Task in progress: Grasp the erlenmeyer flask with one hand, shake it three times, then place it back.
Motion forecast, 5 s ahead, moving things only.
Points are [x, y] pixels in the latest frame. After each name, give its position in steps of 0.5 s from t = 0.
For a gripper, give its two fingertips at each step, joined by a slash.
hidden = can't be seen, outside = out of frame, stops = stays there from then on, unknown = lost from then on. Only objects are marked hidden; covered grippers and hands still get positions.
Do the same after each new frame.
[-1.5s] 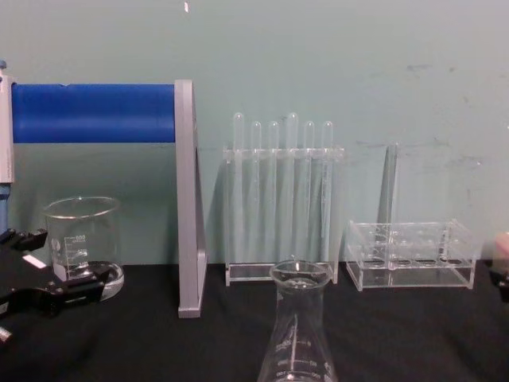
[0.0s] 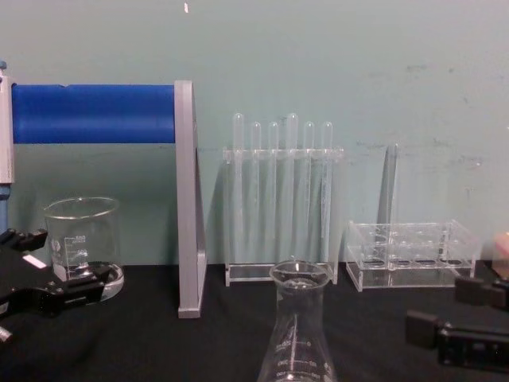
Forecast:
glass erlenmeyer flask: [298, 349] [298, 349] [298, 349] [298, 349] [298, 349] [298, 349] [299, 348] [306, 339] [320, 303] [342, 240] [341, 229]
robot's right gripper: [420, 327]/[468, 290] [365, 346]/[410, 299] [316, 341]/[365, 293] [294, 331]/[344, 291] [274, 327]/[325, 288] [273, 325]/[324, 286] [278, 320]/[318, 289] [287, 313]/[311, 295] [304, 251]/[329, 236] [332, 173]/[359, 162] [334, 166]/[361, 155]

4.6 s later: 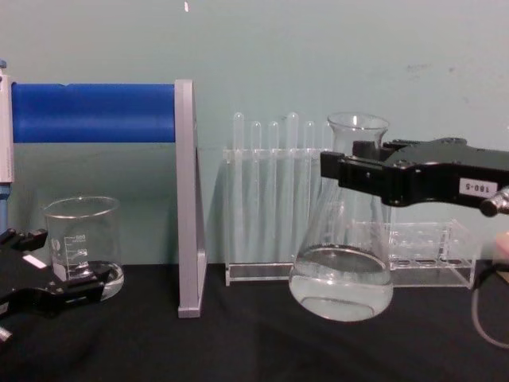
glass erlenmeyer flask: [347, 227] [340, 230] [317, 239] [248, 263] [239, 268] [330, 225] [417, 196] [443, 190] [395, 203] [284, 232] [299, 230]
robot's right gripper: [333, 169]/[360, 158] [335, 166]/[361, 156] [310, 175]/[337, 164] [227, 191]/[259, 176] [213, 196]/[246, 180] [320, 161]/[348, 150] [410, 139]/[438, 131] [455, 137]/[483, 129] [389, 140]/[418, 131] [270, 163]/[301, 152] [237, 178]/[269, 165]

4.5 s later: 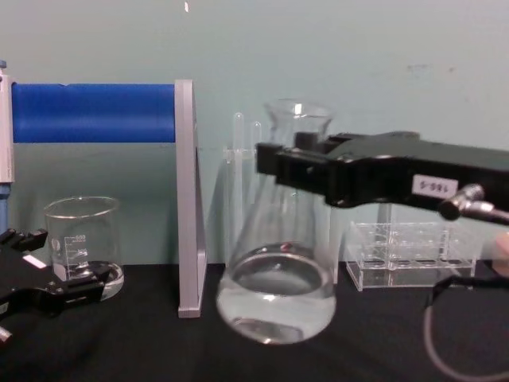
glass erlenmeyer flask: [284, 232] [299, 230] [355, 210] [438, 181] [463, 175] [397, 185] [311, 215] [303, 218] [377, 195] [458, 179] [475, 177]
robot's right gripper: [270, 163]/[301, 152] [237, 178]/[269, 165] [342, 150]/[370, 140] [435, 126]/[463, 118] [464, 124]/[492, 116] [393, 126]/[421, 119] [287, 148]/[317, 140] [275, 154]/[305, 145] [373, 134]/[401, 126] [460, 119]/[488, 113] [498, 122]/outside

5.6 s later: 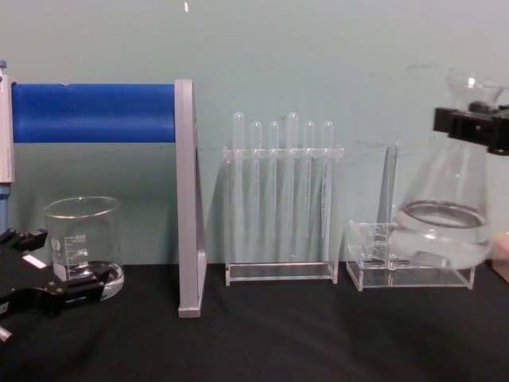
glass erlenmeyer flask: [452, 180] [401, 197] [386, 222] [384, 248] [382, 273] [380, 298] [379, 313] [377, 323] [377, 327] stops
robot's right gripper: [447, 124]/[475, 118] [393, 139]/[421, 132] [375, 164]/[402, 156] [362, 195]/[389, 185] [359, 231]/[385, 219] [368, 249]/[394, 237] [366, 267]/[392, 254] [363, 281]/[389, 268] [363, 285]/[389, 272] [362, 289]/[388, 275] [361, 289]/[389, 275]

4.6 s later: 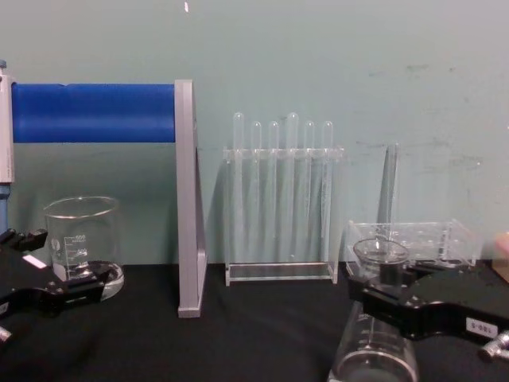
robot's right gripper: [362, 289]/[388, 275] [359, 289]/[390, 274] [347, 297]/[404, 268] [358, 291]/[415, 262] [401, 298]/[454, 265] [456, 244]/outside [479, 202]/outside [458, 256]/outside [460, 280]/outside stops

